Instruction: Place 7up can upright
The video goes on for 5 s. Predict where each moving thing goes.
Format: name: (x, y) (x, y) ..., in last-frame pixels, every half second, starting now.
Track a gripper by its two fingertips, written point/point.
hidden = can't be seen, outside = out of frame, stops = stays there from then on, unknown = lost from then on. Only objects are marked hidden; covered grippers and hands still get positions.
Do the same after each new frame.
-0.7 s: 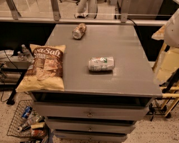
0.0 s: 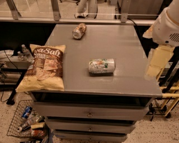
silver 7up can: (102, 66) (102, 66) (102, 66) (102, 65) (102, 65) (102, 65) (102, 64) (104, 55) (105, 51) (106, 49) (104, 48)
robot gripper: (148, 78)/(151, 55) (127, 77)/(129, 54) (105, 75)/(106, 54) (96, 76)/(97, 54) (95, 77)/(95, 56) (95, 76)/(95, 58) (95, 72)/(96, 59) (97, 62)/(97, 49) (99, 55)/(98, 43) (99, 51)/(99, 41) (98, 48)/(99, 38)

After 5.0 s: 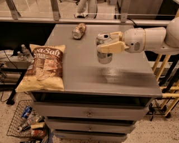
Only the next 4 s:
silver 7up can: (104, 48) (102, 50) (101, 54) (100, 57) (99, 57) (98, 57) (97, 57) (98, 59) (100, 61)
robot gripper: (98, 48)/(99, 38) (96, 51)/(98, 41) (94, 55)/(96, 45) (93, 59)/(95, 49) (93, 59)/(95, 49) (91, 59)/(94, 48) (91, 58)/(93, 48) (91, 63)/(97, 43) (92, 68)/(101, 39)

